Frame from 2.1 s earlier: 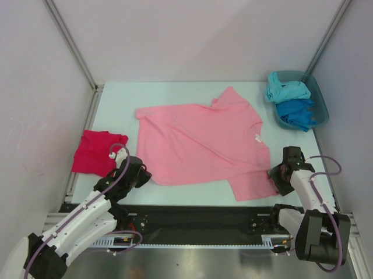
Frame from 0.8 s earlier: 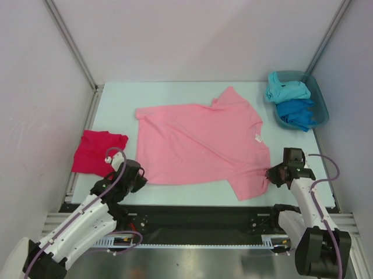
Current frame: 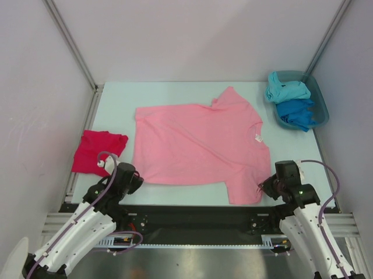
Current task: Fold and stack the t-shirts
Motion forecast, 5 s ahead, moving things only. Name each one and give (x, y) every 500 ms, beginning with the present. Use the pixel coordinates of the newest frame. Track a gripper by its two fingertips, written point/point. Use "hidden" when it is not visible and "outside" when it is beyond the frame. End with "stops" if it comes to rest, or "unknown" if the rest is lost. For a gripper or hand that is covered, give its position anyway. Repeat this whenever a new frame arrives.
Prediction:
pink t-shirt: (205, 145) (205, 145) (204, 142) (203, 136) (203, 135) (203, 134) stops
robot's left gripper: (141, 179)/(141, 179) (142, 180)/(142, 180) (137, 171)/(137, 171) (134, 168)/(134, 168) (134, 172)/(134, 172) (135, 164)/(135, 164) (134, 158)/(134, 158) (136, 151)/(136, 151) (135, 145)/(135, 145) (135, 145)/(140, 141) (135, 141)/(140, 136)
robot's right gripper: (261, 186)/(261, 186) (262, 183)/(262, 183) (263, 173)/(263, 173) (270, 157)/(270, 157) (274, 156)/(274, 156) (270, 150)/(270, 150) (267, 144)/(267, 144) (262, 142)/(262, 142) (262, 139)/(262, 139) (261, 139)/(261, 140) (252, 114)/(261, 126)

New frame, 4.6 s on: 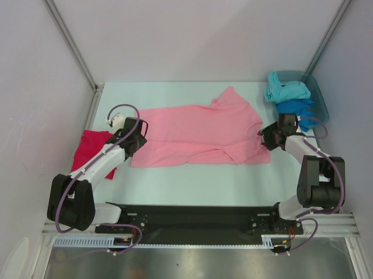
robot's left gripper: (135, 145)/(140, 140) (135, 139)/(141, 135) (142, 122)/(146, 118) (140, 112)/(144, 108) (133, 112)/(137, 108) (131, 119)/(136, 115) (126, 116)/(132, 113) (131, 119)/(136, 116) (132, 117)/(137, 113) (134, 113)/(139, 110) (136, 112)/(141, 109)
robot's right gripper: (258, 134)/(263, 143) (246, 108)/(256, 120) (233, 98)/(243, 109) (241, 85)/(250, 94) (245, 91)/(254, 101) (236, 94)/(245, 103) (231, 103)/(240, 112) (234, 104)/(243, 113) (237, 101)/(245, 110) (240, 98)/(248, 107) (239, 95)/(247, 104)

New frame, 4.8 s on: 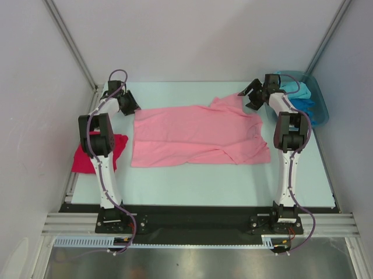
pink t-shirt: (202, 133) (202, 134) (202, 134) (202, 134) (202, 134) (202, 134) (202, 133) (201, 131) (200, 133) (200, 135) (200, 141)
robot's left gripper: (135, 112)/(140, 109) (137, 113)/(141, 110) (139, 113)/(142, 112) (143, 114)/(143, 114) (140, 116)/(140, 116) (135, 104)/(135, 104) (140, 108)/(140, 108) (137, 101)/(137, 101) (135, 106)/(135, 106) (132, 111)/(132, 111) (131, 122)/(131, 122)
robot's right gripper: (240, 96)/(247, 105) (239, 95)/(246, 104) (232, 96)/(239, 104) (229, 104)/(231, 105) (232, 106)/(232, 106) (236, 105)/(236, 105) (238, 99)/(238, 99) (248, 101)/(248, 101) (258, 103)/(258, 103) (258, 110)/(258, 110) (260, 123)/(260, 123)

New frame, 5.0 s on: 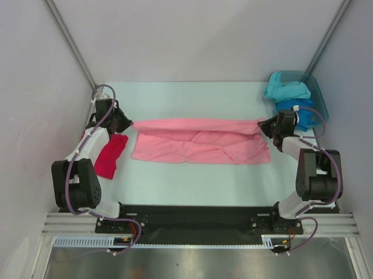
robot's left gripper: (131, 123)/(131, 123) (130, 129)/(130, 129) (131, 135)/(132, 134) (127, 135)/(129, 132) (149, 127)/(153, 125) (163, 138)/(168, 137) (140, 138)/(144, 136) (144, 142)/(148, 140) (147, 143)/(149, 142) (146, 141)/(146, 141) (142, 118)/(142, 118)
robot's right gripper: (260, 124)/(260, 124) (261, 135)/(261, 135) (262, 139)/(262, 139) (259, 131)/(267, 143) (259, 121)/(268, 133) (256, 140)/(267, 152) (255, 141)/(266, 153) (256, 139)/(266, 151) stops

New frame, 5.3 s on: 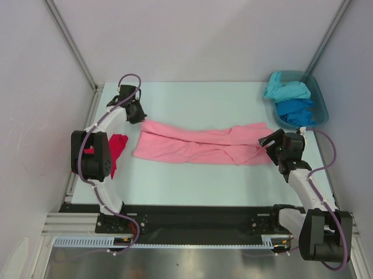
robot's left gripper: (143, 120)/(143, 120) (141, 135)/(142, 135) (136, 131)/(141, 129) (151, 154)/(156, 152) (148, 159)/(154, 156) (139, 165)/(145, 160) (143, 161)/(149, 156) (144, 154)/(149, 150) (147, 153)/(147, 153) (151, 159)/(151, 159) (176, 183)/(176, 183)
robot's right gripper: (260, 140)/(269, 152) (260, 139)/(269, 151) (263, 141)/(272, 154) (260, 159)/(267, 173) (260, 156)/(266, 170) (259, 154)/(265, 168) (260, 154)/(267, 168) (261, 147)/(266, 161) (263, 158)/(263, 158) (263, 136)/(263, 136) (237, 112)/(237, 112)

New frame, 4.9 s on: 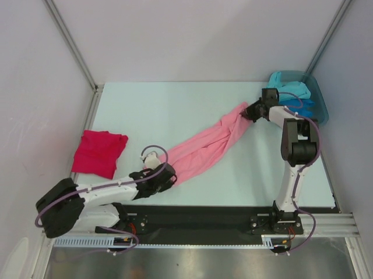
pink t-shirt: (200, 149) (211, 151) (214, 148) (216, 147) (216, 147) (215, 146) (216, 145) (216, 146) (214, 146) (216, 146) (218, 145)
teal plastic bin: (300, 99) (300, 99) (300, 99) (300, 99) (300, 99) (300, 99) (299, 99) (291, 100) stops
blue t-shirt: (296, 113) (296, 113) (296, 113) (296, 113) (296, 113) (296, 113) (295, 113) (287, 111) stops
robot's left gripper: (171, 182)/(171, 182) (205, 186)/(205, 186) (198, 188)/(198, 188) (197, 187)/(197, 187) (195, 187)/(195, 187) (194, 186)/(194, 186) (203, 188)/(203, 188) (227, 189)/(227, 189) (236, 187)/(236, 187) (232, 188)/(237, 188) (228, 184)/(235, 186)
robot's right gripper: (241, 114)/(241, 114) (222, 108)/(222, 108) (251, 118)/(251, 118) (251, 122)/(258, 135) (250, 122)/(256, 135) (244, 124)/(245, 125) (240, 119)/(240, 119) (221, 107)/(221, 107) (214, 104)/(214, 104) (214, 102)/(218, 107) (219, 81)/(224, 88)

